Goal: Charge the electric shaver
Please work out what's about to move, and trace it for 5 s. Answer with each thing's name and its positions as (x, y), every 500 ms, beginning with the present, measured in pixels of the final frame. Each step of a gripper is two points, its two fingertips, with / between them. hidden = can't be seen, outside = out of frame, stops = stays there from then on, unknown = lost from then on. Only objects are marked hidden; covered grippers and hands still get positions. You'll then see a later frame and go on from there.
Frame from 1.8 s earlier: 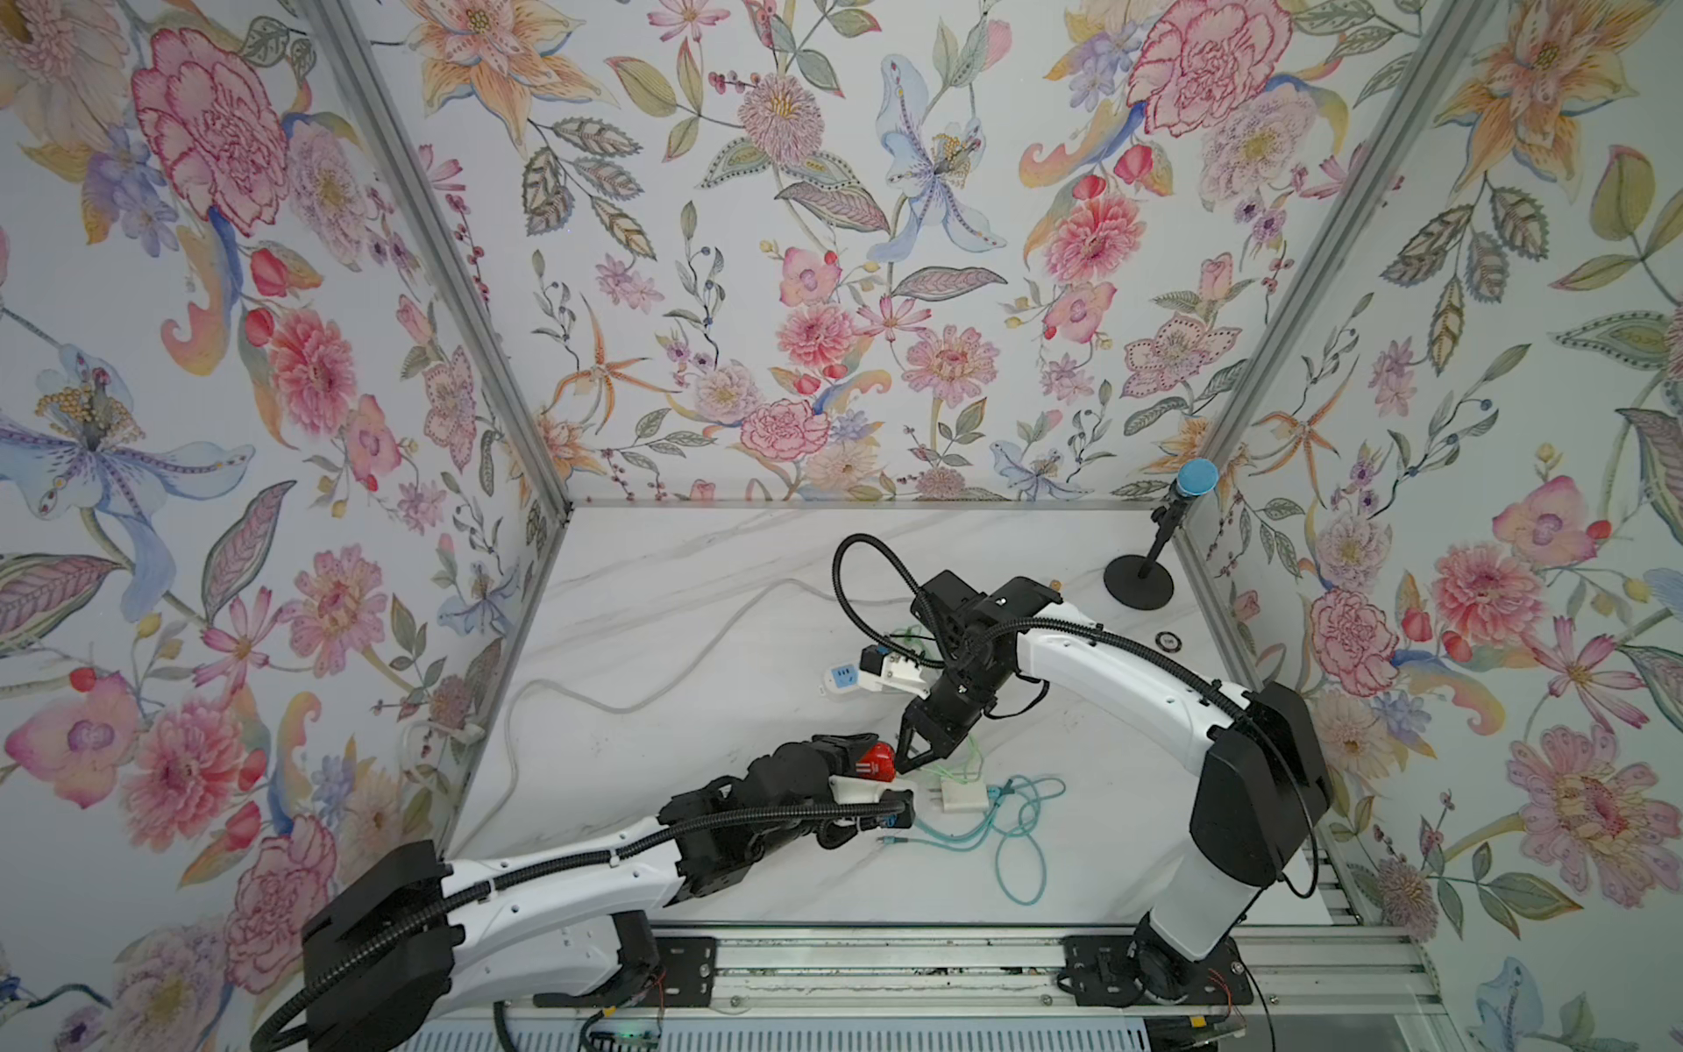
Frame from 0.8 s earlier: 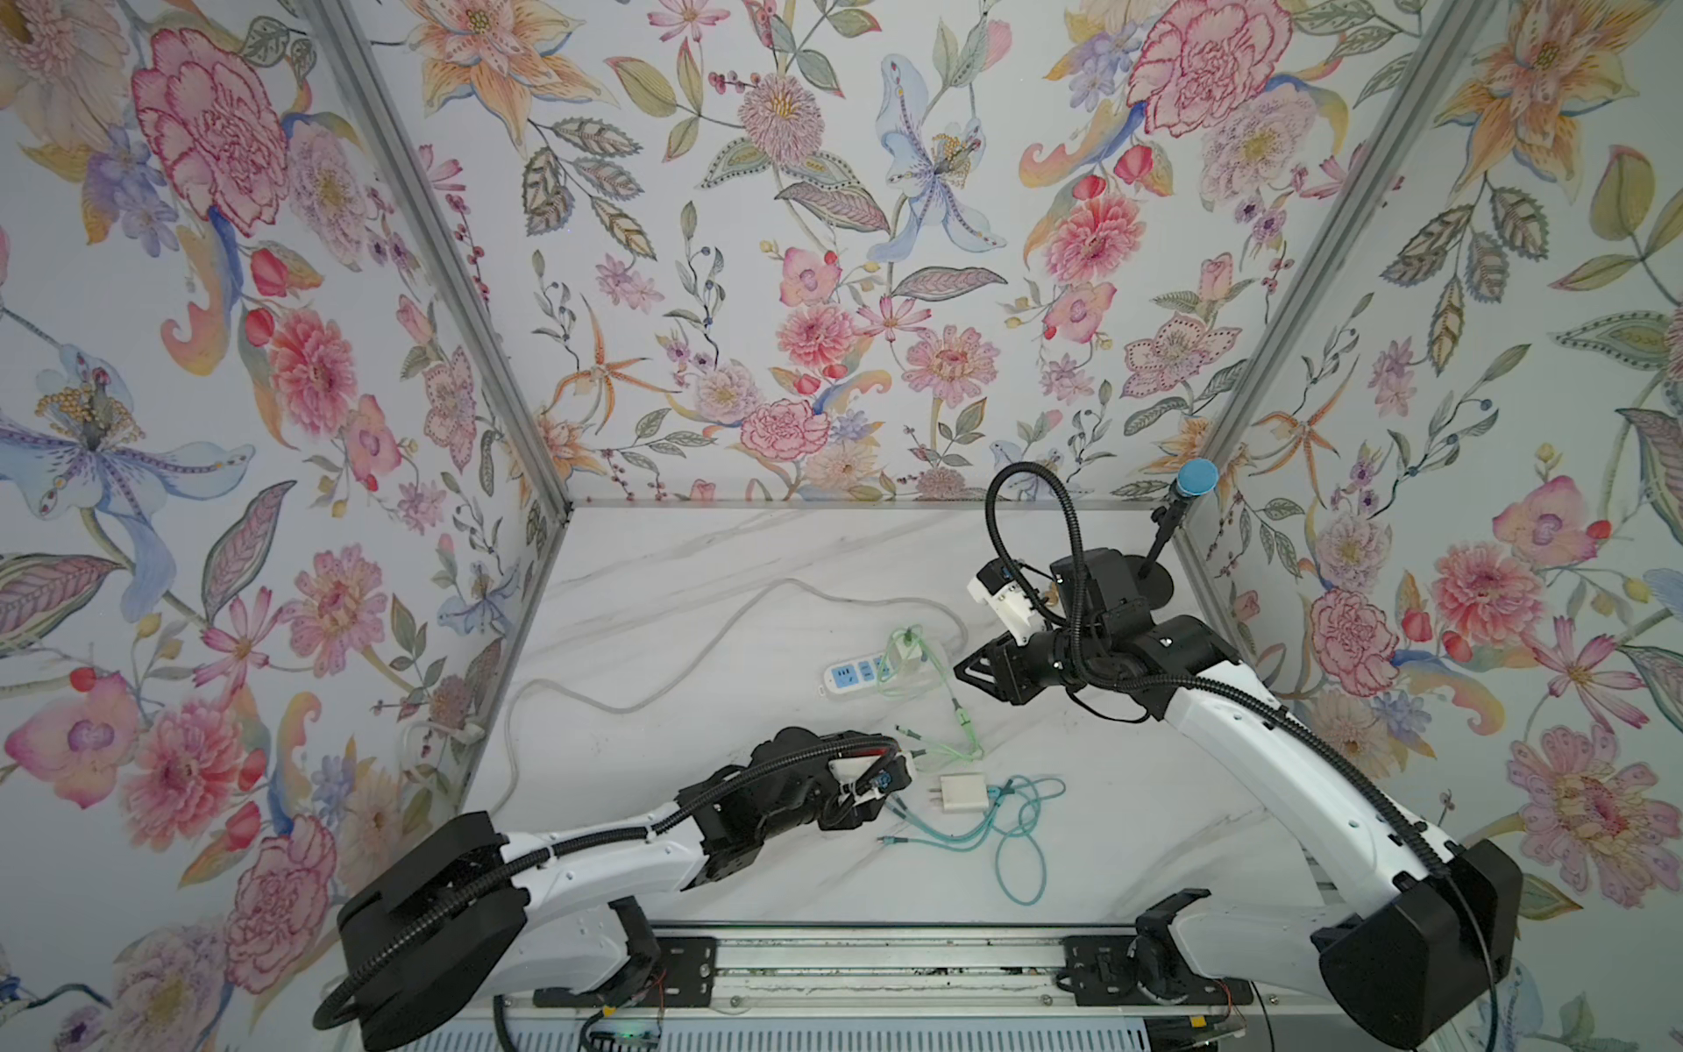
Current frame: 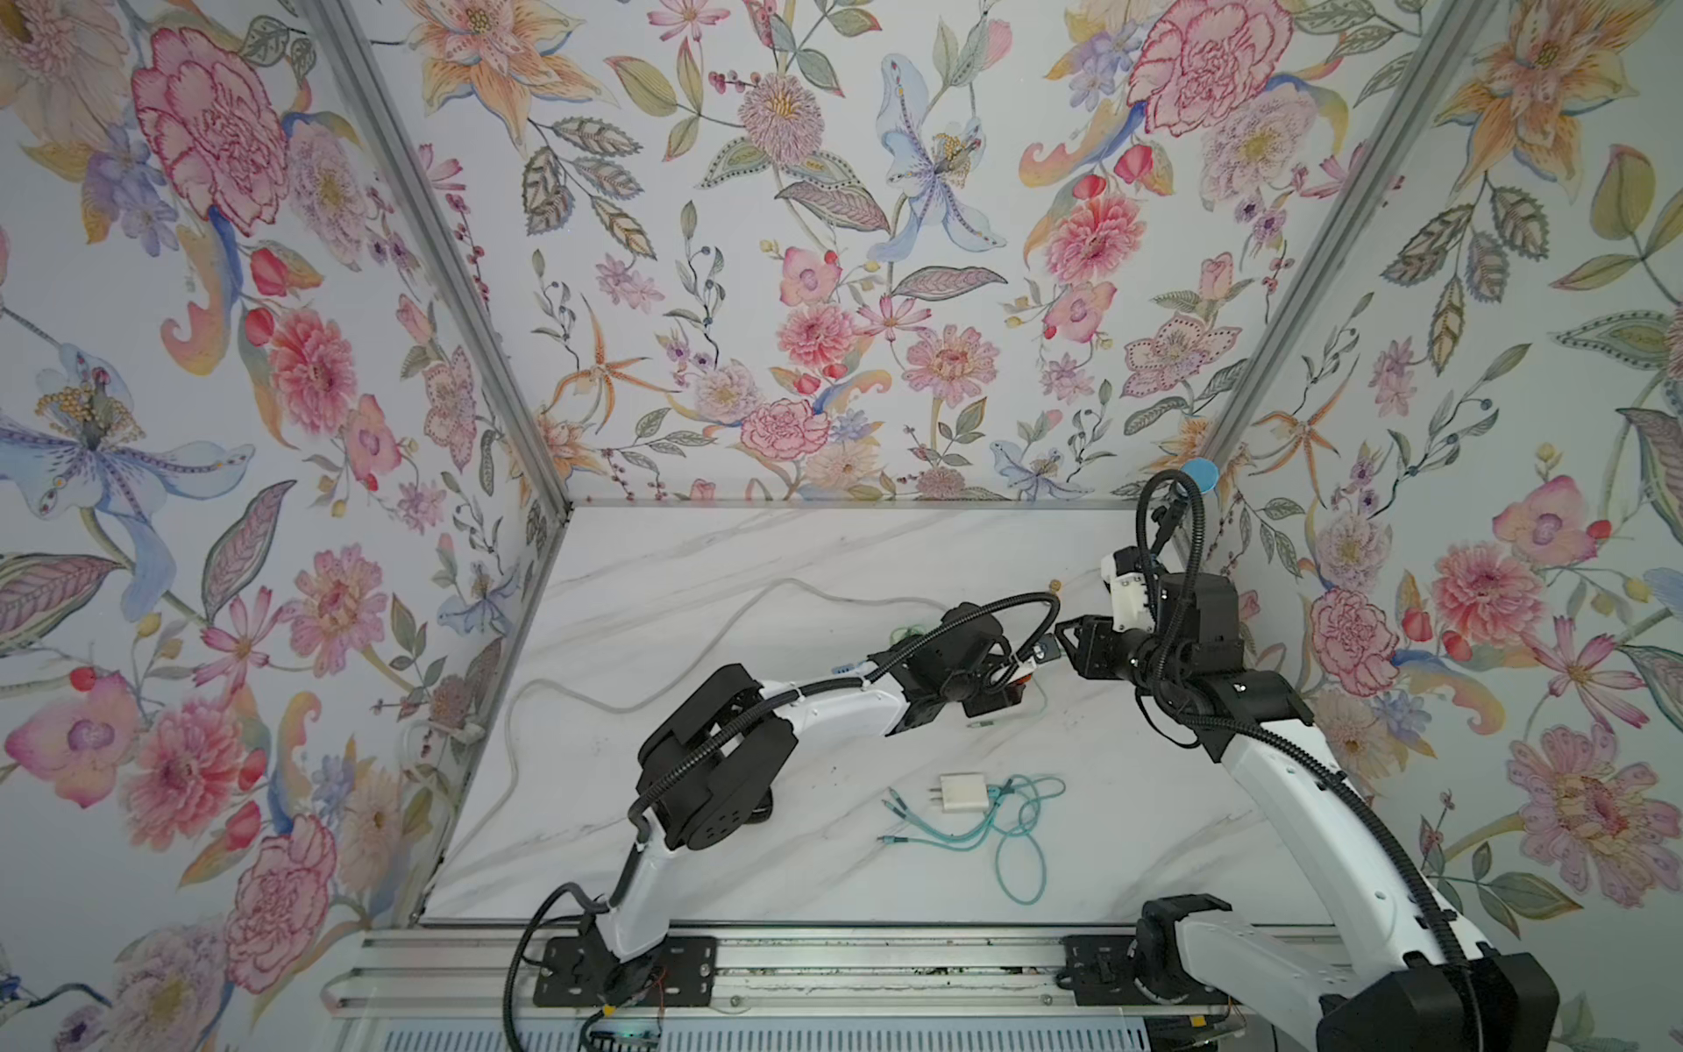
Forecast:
white charger adapter: (963, 792) (963, 792) (963, 792) (963, 792) (963, 792) (963, 792) hidden hidden (920, 776) (913, 729) (907, 712)
teal multi-head charging cable: (997, 828) (997, 828) (997, 828) (997, 828) (997, 828) (997, 828) (997, 828) (994, 828) (960, 834) (955, 823) (953, 819)
robot's left gripper: (1006, 646)/(1020, 683) (1009, 666)/(1022, 701) (1014, 665)/(1026, 700) (1011, 659)/(1025, 709) (956, 618)/(979, 669) (839, 570)/(893, 623) (780, 590)/(836, 626) (780, 593)/(832, 625) (784, 593)/(834, 624) (796, 614)/(840, 642) (830, 638)/(863, 665)
robot's right gripper: (1057, 629)/(1075, 630) (1069, 636)/(1087, 638) (1071, 641)/(1090, 644) (1070, 651)/(1095, 655) (1007, 694)/(1034, 691) (969, 811)/(1005, 800) (943, 796)/(988, 765) (945, 820)/(989, 788) (924, 807)/(946, 791) (921, 764)/(945, 747) (920, 740)/(941, 718)

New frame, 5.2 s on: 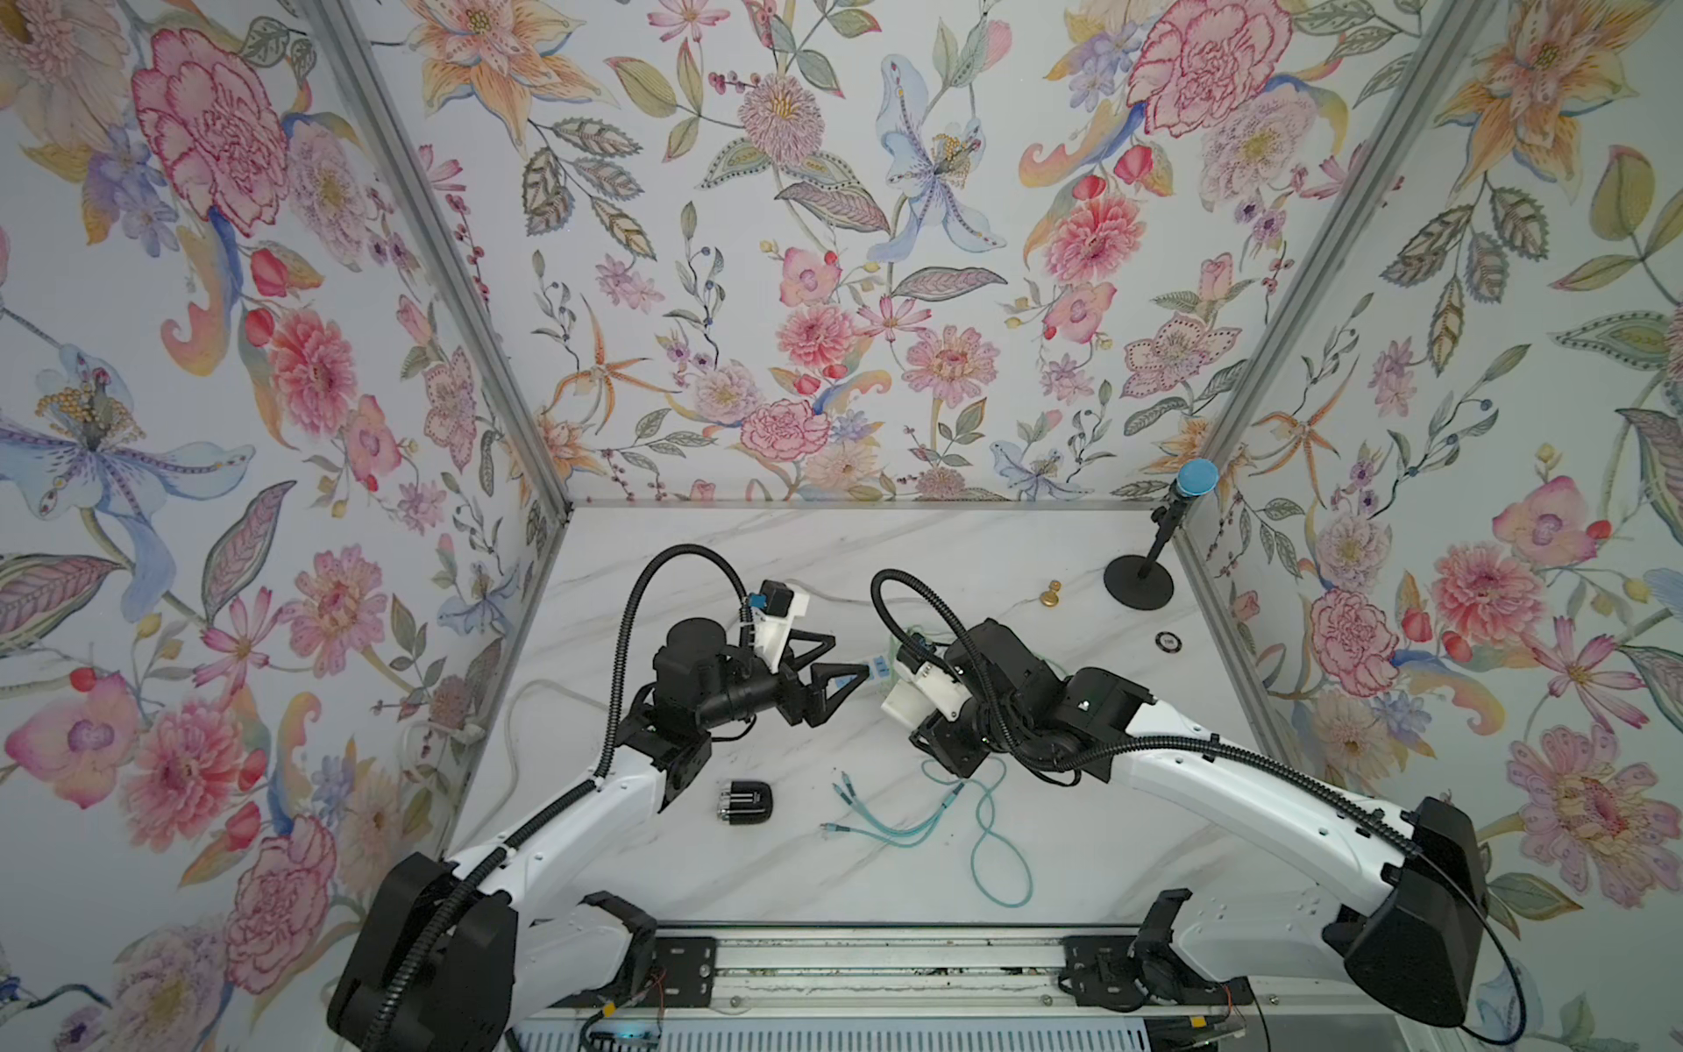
white charger adapter: (905, 705) (902, 686) (901, 682) (899, 679) (897, 670) (893, 649) (890, 591) (902, 588) stops
teal multi-head charging cable: (952, 818) (952, 813) (951, 810) (949, 807) (948, 803) (944, 791) (928, 751) (923, 744) stops
robot's left gripper: (835, 642)/(867, 670) (864, 657)/(887, 680) (879, 660)/(884, 666) (885, 654)/(887, 656) (886, 651)/(887, 653) (868, 625)/(870, 627) (858, 568)/(859, 570) (872, 571)/(873, 573) (887, 584)/(888, 586) (892, 590)/(892, 592) (880, 595)/(887, 607)
robot's right gripper: (915, 738)/(936, 715) (898, 713)/(918, 689) (901, 710)/(920, 685) (904, 705)/(924, 679) (909, 703)/(932, 675) (944, 702)/(978, 676) (926, 682)/(954, 654) (918, 652)/(935, 626) (927, 625)/(940, 602) (932, 612)/(937, 602) (915, 594)/(922, 587)

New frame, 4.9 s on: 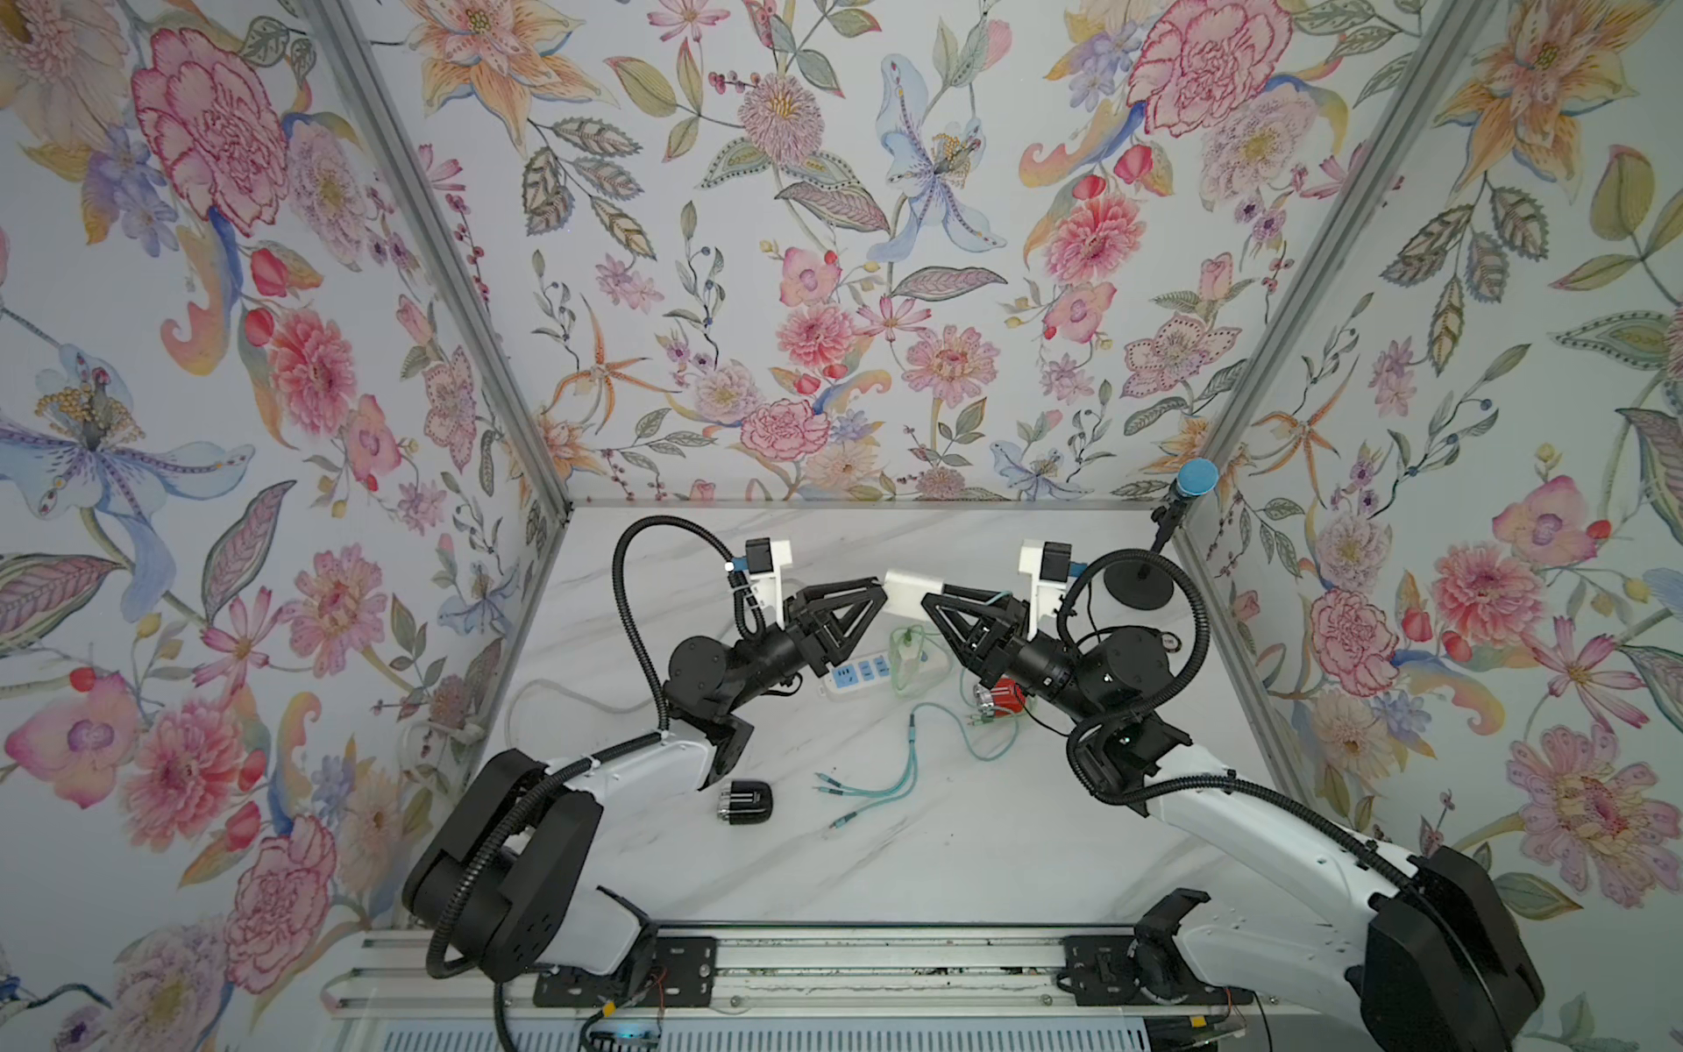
robot's left gripper: (879, 585)/(884, 595) (805, 587)/(828, 602) (705, 587)/(750, 594) (691, 595)/(735, 601) stops
robot's right gripper: (925, 598)/(930, 590) (905, 578)/(919, 574) (854, 612)/(868, 604) (865, 650)/(879, 642) (863, 654)/(877, 647) (860, 646)/(875, 639) (858, 647)/(873, 641) (858, 651)/(873, 644) stops

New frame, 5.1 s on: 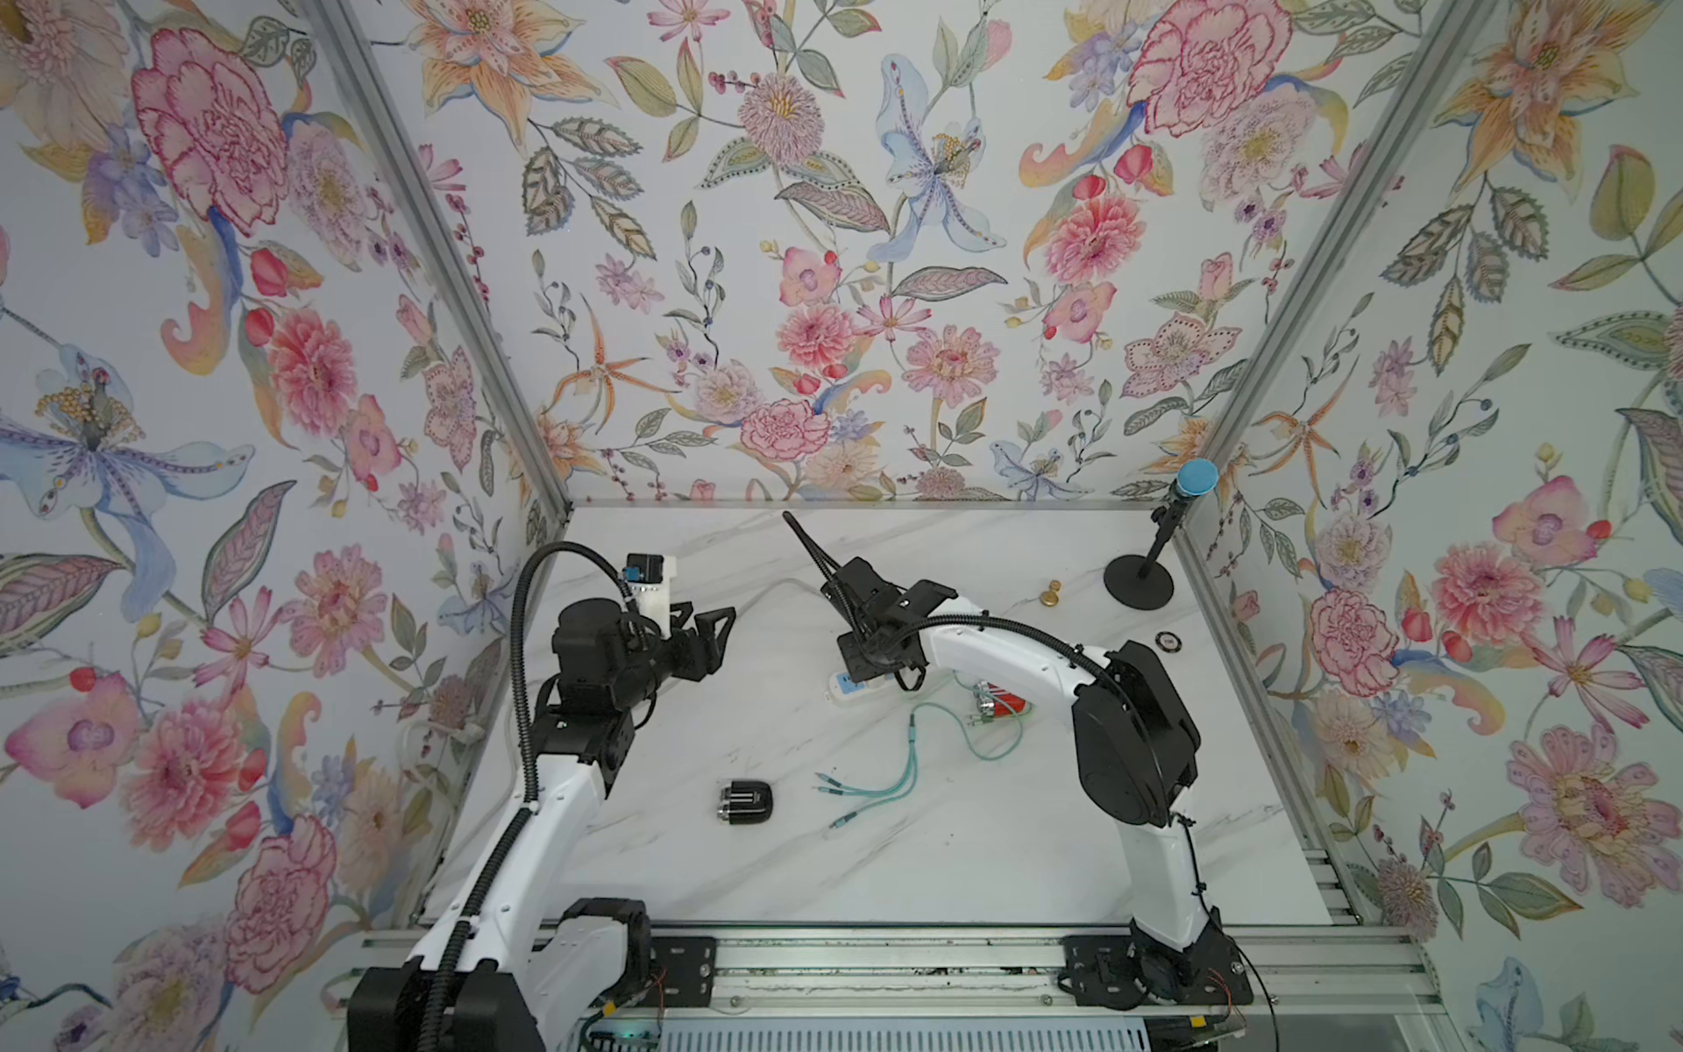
robot's left gripper: (692, 607)/(732, 612) (690, 609)/(731, 614) (687, 605)/(728, 610) (687, 608)/(729, 613) (682, 611)/(725, 617) (691, 617)/(730, 621) (688, 621)/(726, 623) (684, 621)/(722, 622) (682, 624)/(720, 626) (684, 629)/(721, 630) (789, 678)/(804, 688)
robot's right gripper: (864, 659)/(879, 653) (861, 666)/(892, 652) (863, 684)/(895, 666) (858, 720)/(884, 703) (808, 755)/(825, 729) (850, 798)/(859, 782) (855, 823)/(863, 803) (850, 826)/(856, 807) (838, 810)/(839, 809) (847, 777)/(848, 776) (858, 729)/(859, 728)

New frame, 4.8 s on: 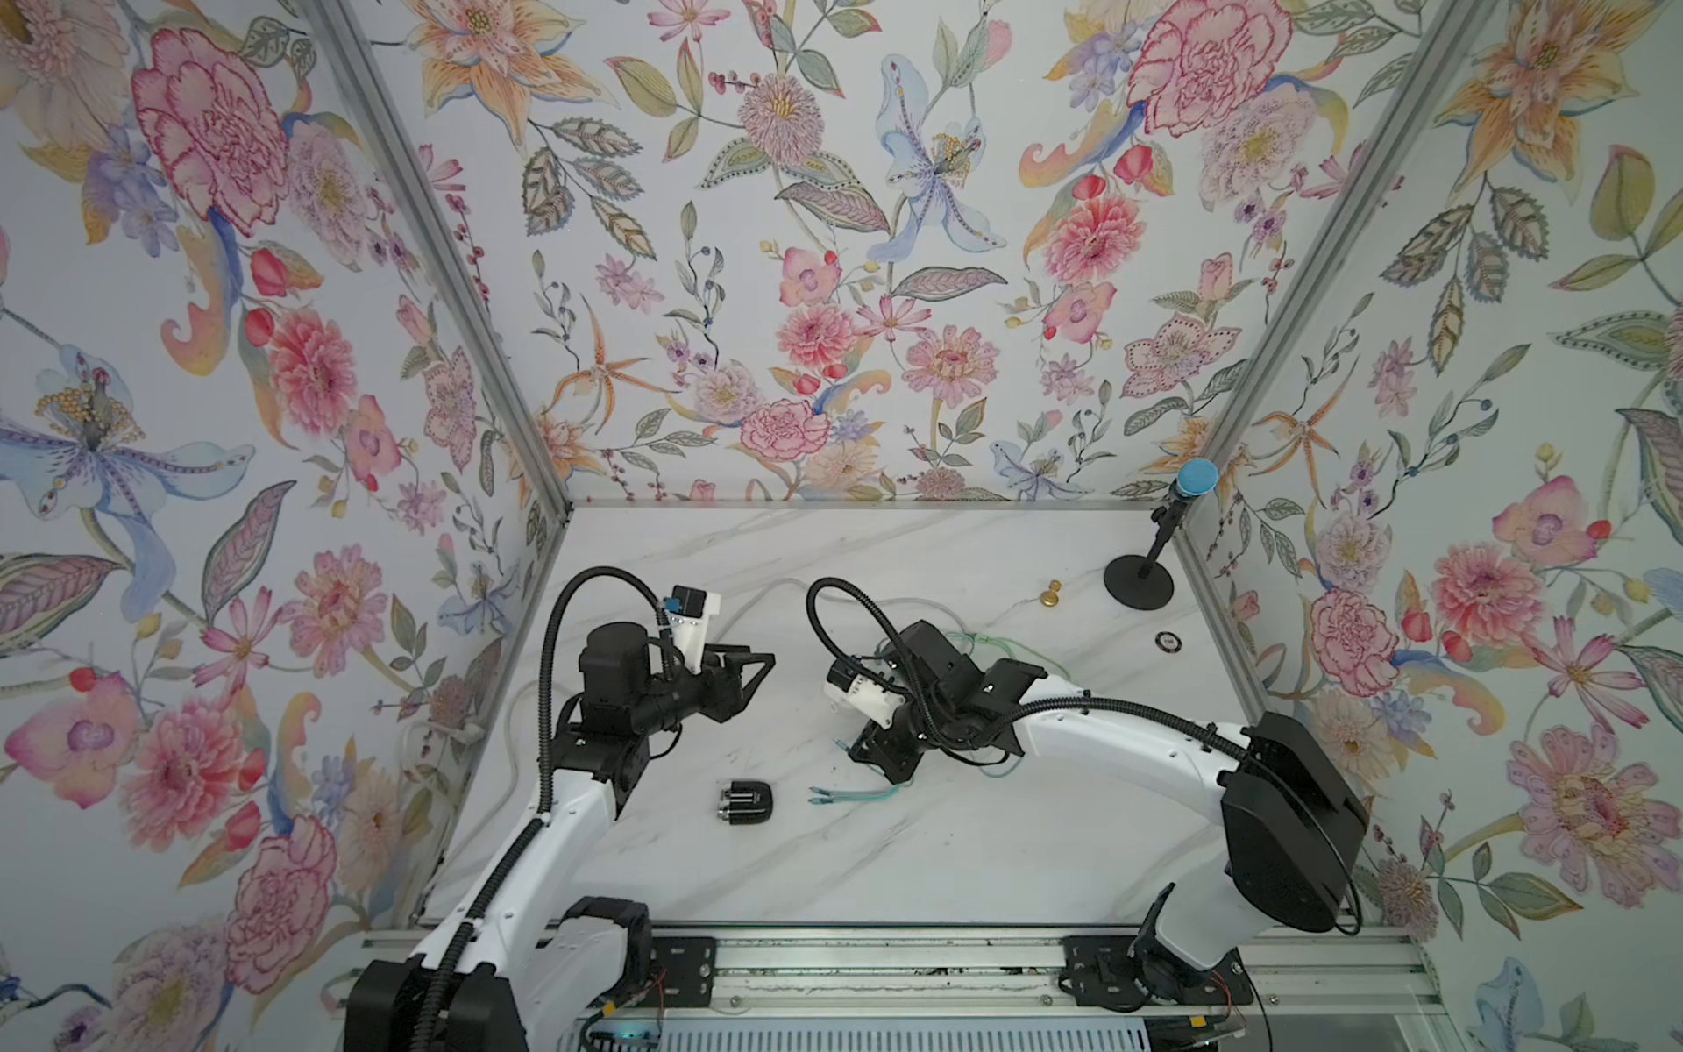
robot's left gripper: (750, 651)/(773, 659) (824, 690)/(838, 712) (846, 709)/(854, 727) (850, 717)/(852, 723) stops
robot's right gripper: (853, 755)/(853, 754) (860, 726)/(860, 725) (860, 733)/(860, 732) (861, 735)/(862, 734) (863, 734)/(865, 729) (874, 732)/(879, 716) (864, 729)/(866, 714) stops

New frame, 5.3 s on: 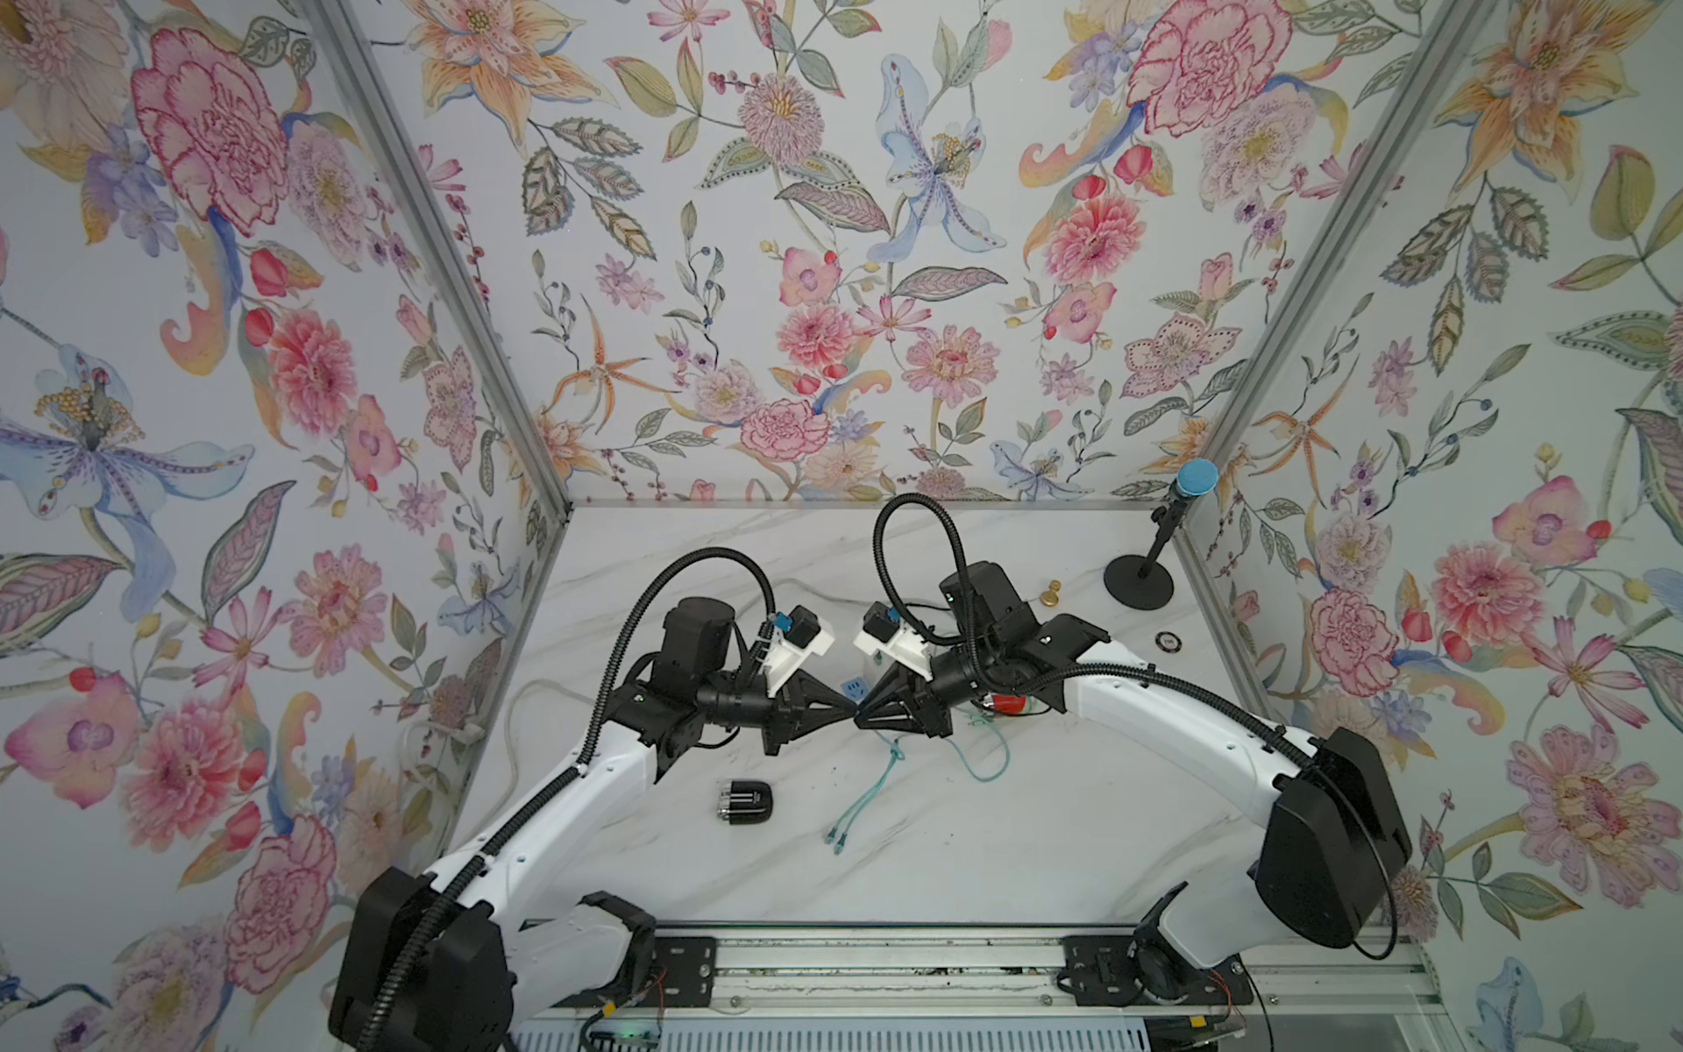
black electric shaver: (747, 802) (747, 802) (747, 802) (747, 802) (747, 802) (747, 802) (747, 802) (747, 802) (762, 796) (775, 789) (786, 784)
robot's left gripper: (855, 711)/(855, 711) (855, 711)/(855, 712) (855, 711)/(855, 712) (854, 707)/(855, 708) (793, 658)/(816, 690) (730, 686)/(764, 750) (734, 740)/(756, 806) (743, 765)/(754, 830) (750, 789)/(756, 833) (789, 749)/(798, 795) (783, 749)/(793, 805)
robot's right gripper: (857, 723)/(857, 715) (857, 723)/(858, 714) (856, 727)/(857, 720) (857, 724)/(857, 722) (872, 736)/(873, 734) (877, 749)/(878, 747) (870, 760)/(870, 758) (869, 766)/(870, 764) (870, 760)/(871, 758) stops

